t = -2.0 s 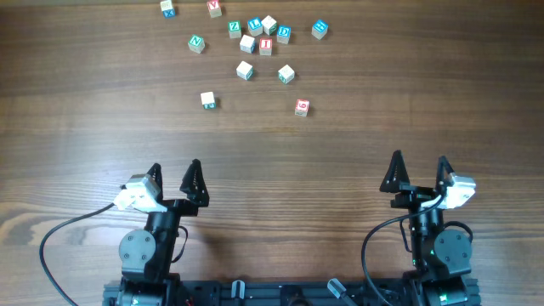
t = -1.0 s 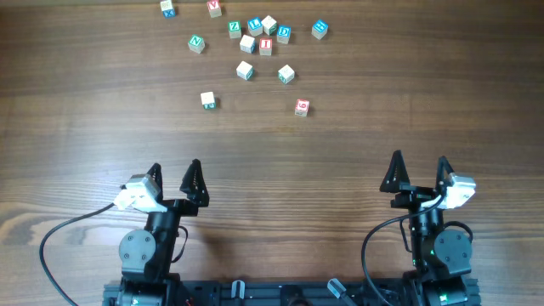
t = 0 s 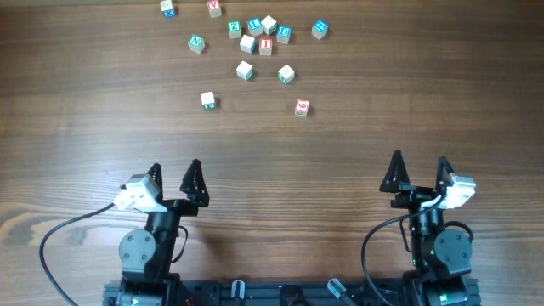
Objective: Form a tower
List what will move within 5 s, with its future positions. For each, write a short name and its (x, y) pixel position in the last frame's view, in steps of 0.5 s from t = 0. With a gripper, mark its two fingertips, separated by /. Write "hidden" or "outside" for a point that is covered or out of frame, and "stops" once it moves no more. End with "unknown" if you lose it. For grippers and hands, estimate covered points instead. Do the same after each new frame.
robot's left gripper: (159, 164)/(196, 161) (159, 164)/(196, 161) (159, 164)/(196, 161) (159, 164)/(195, 160) (102, 154)/(145, 146) (116, 59)/(162, 29) (124, 45)/(162, 19) (93, 11)/outside (97, 34)/(127, 8) (132, 84)/(170, 65) (169, 92)/(210, 81)

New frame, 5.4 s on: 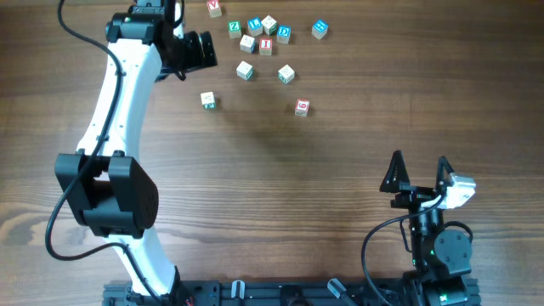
white block with green side: (208, 100) (208, 100) (208, 100) (208, 100) (208, 100) (208, 104) (221, 120) (248, 142) (254, 152) hidden hidden
robot's left gripper: (173, 69)/(213, 59) (192, 77)/(192, 77) (193, 94)/(223, 88) (195, 99)/(219, 92) (198, 99)/(218, 94) (205, 97)/(215, 95) (201, 108)/(212, 104) (251, 145)/(261, 143) (248, 146)/(262, 143) (245, 153)/(263, 149) (247, 152)/(262, 150)

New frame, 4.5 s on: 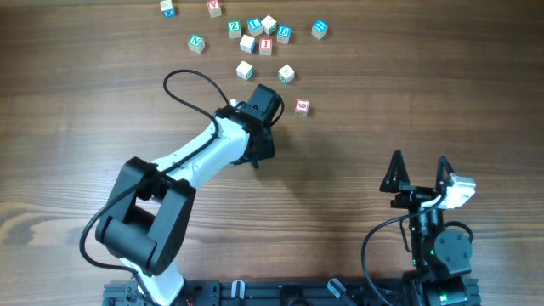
robot's left gripper: (245, 153)/(263, 149) (247, 152)/(262, 150) (222, 131)/(258, 124) (182, 133)/(218, 119) stops
robot's right gripper: (398, 152)/(440, 157) (398, 152)/(440, 157) (398, 152)/(440, 157) (398, 152)/(440, 157) (398, 152)/(440, 157) (398, 152)/(441, 156) (407, 146)/(450, 147) (405, 103)/(460, 96) (350, 40)/(396, 38) (315, 87)/(339, 92) (289, 103)/(313, 106)

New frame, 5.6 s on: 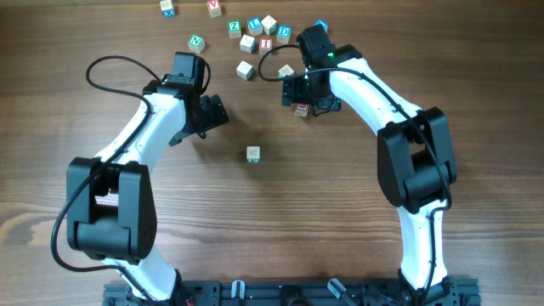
robot's left gripper: (182, 133)/(218, 118) (132, 142)/(163, 117) (124, 145)/(154, 118) stops
robot's right gripper: (288, 100)/(321, 104) (290, 101)/(317, 104) (295, 105)/(315, 108) (299, 106)/(312, 108) (299, 106)/(311, 108) (298, 107)/(310, 108) (299, 102)/(310, 102) (268, 128)/(279, 127) (242, 145)/(253, 143) (247, 146)/(258, 145) (247, 147)/(258, 146)

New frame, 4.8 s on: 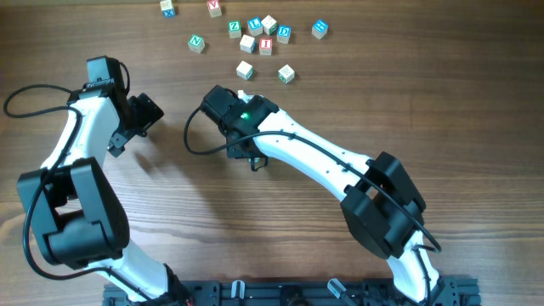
white picture block with green letter: (286, 74) (286, 74) (286, 74) (286, 74) (286, 74) (286, 74) hidden hidden hidden hidden (305, 95)
robot's right gripper: (247, 147)/(258, 146) (248, 149)/(259, 148) (247, 149)/(258, 149) (247, 149)/(258, 149) (246, 149)/(259, 149) (246, 149)/(259, 149) (238, 135)/(264, 133) (271, 62)/(296, 53) (276, 72)/(297, 61) (281, 70)/(290, 66) (298, 92)/(309, 89)

